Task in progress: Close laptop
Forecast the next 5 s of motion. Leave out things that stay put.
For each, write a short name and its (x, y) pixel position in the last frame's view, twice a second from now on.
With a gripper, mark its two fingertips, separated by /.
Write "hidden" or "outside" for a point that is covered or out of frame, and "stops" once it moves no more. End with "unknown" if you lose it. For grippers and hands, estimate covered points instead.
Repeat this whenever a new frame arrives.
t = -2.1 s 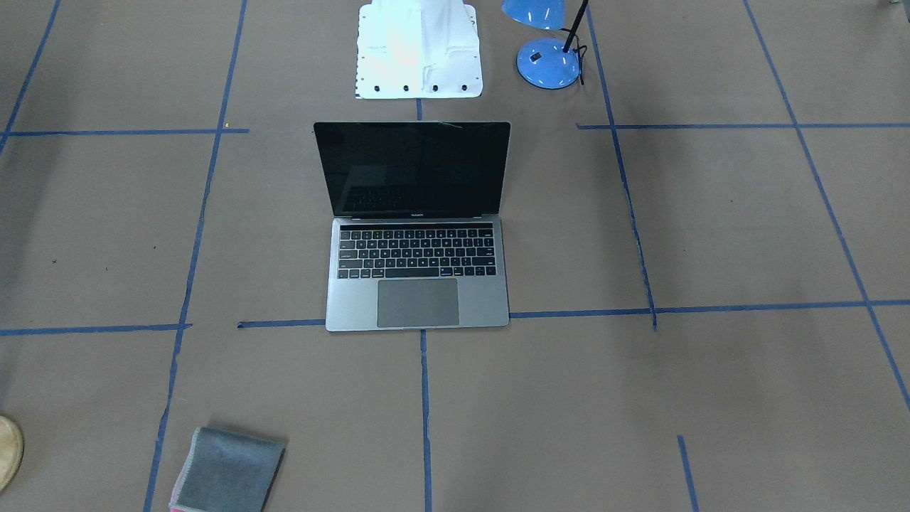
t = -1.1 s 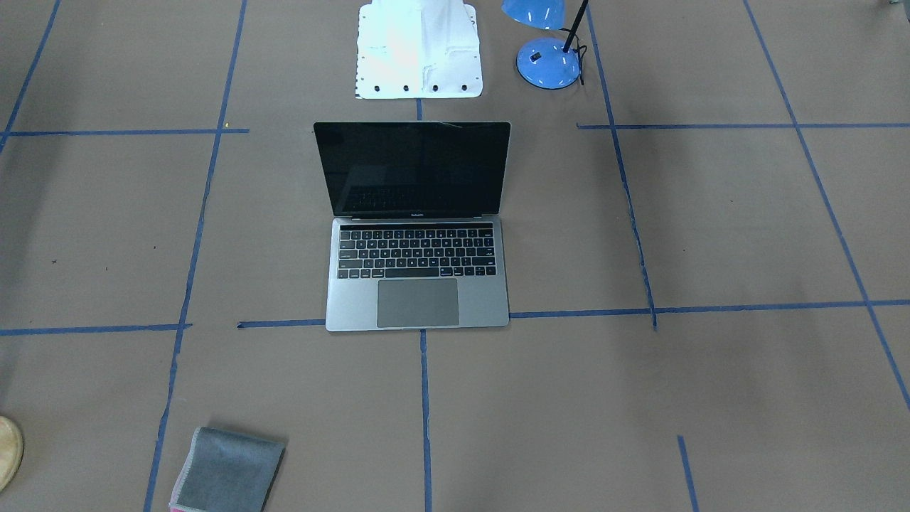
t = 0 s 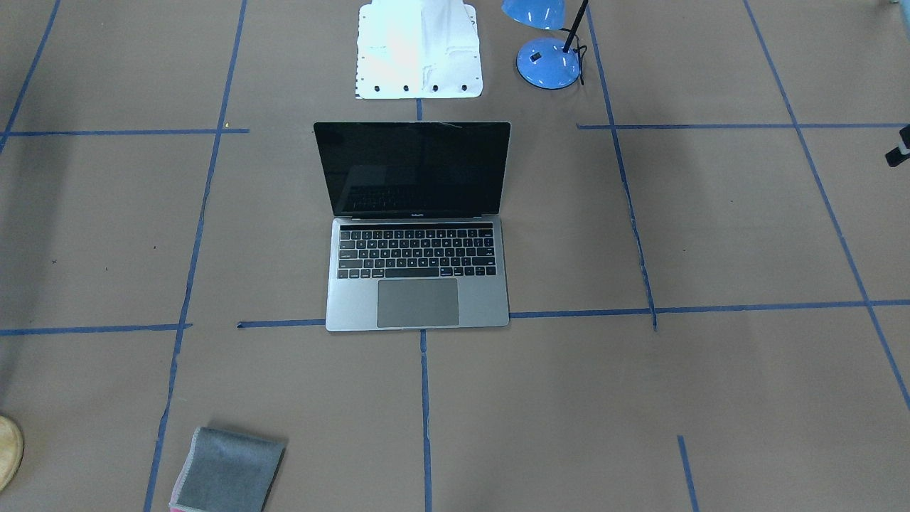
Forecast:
robot's left gripper: outside/(890, 162) (812, 163)/(764, 159) (711, 178)/(666, 171) (645, 179)/(616, 172) (609, 160)/(596, 156) (582, 140)/(578, 138) (539, 126)/(538, 125) (498, 112)/(497, 112) (482, 107)/(482, 106) (474, 109)/(474, 109) (481, 137)/(480, 137)
robot's right gripper: outside outside outside (63, 197)/(41, 203) (155, 178)/(144, 183) (223, 153)/(223, 153) (291, 146)/(291, 146) (322, 146)/(322, 146) (343, 145)/(343, 145) stops

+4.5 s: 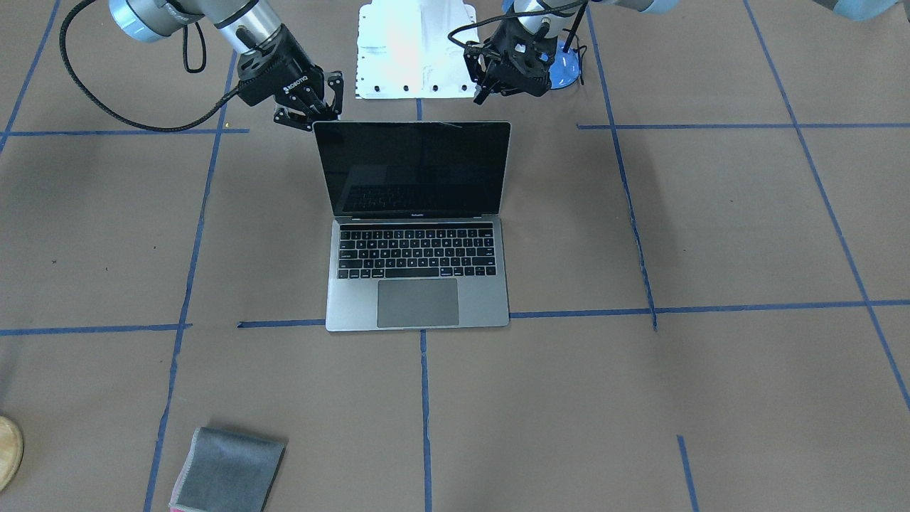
silver laptop: (415, 226) (415, 234) (415, 241) (415, 249) (416, 257) (416, 265) (417, 272) stops
robot's left gripper: (474, 107)/(473, 107) (481, 136)/(480, 135) (478, 155)/(478, 155) (472, 175)/(472, 175) (461, 203)/(461, 203) (452, 225)/(451, 224) (446, 249)/(445, 249) (453, 272)/(453, 272) (456, 297)/(456, 297) (460, 307)/(459, 307) (461, 310)/(460, 310)
robot's right gripper: (346, 146)/(346, 146) (348, 146)/(348, 146) (360, 150)/(360, 150) (364, 180)/(364, 180) (358, 210)/(358, 210) (365, 227)/(365, 227) (368, 255)/(368, 255) (362, 268)/(362, 268) (363, 288)/(363, 288) (360, 294)/(360, 294) (357, 297)/(357, 297)

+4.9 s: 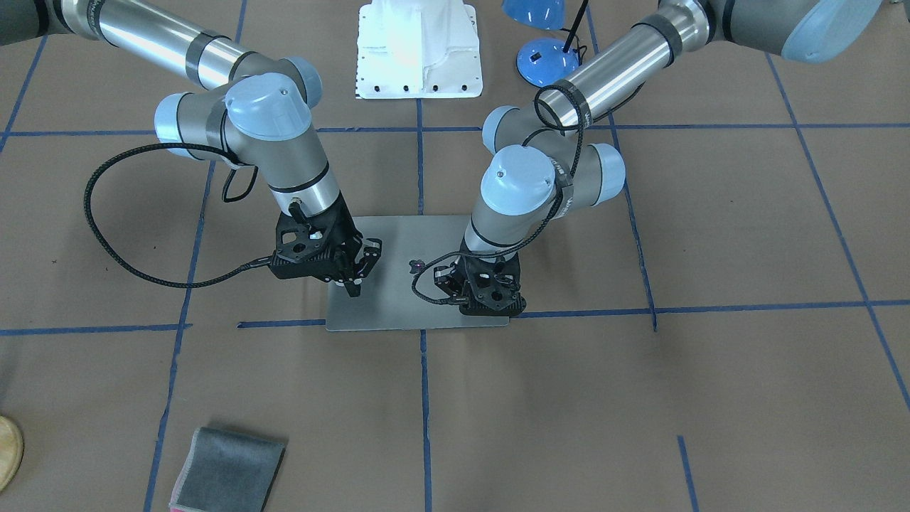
robot's left gripper: (461, 310)/(460, 310) (470, 315)/(462, 314) (541, 296)/(495, 298) (692, 248)/(630, 247) (883, 205)/(817, 203) outside outside outside stops
robot's right gripper: (358, 296)/(358, 296) (351, 295)/(350, 295) (283, 283)/(262, 285) (122, 235)/(51, 243) outside outside outside outside outside outside outside

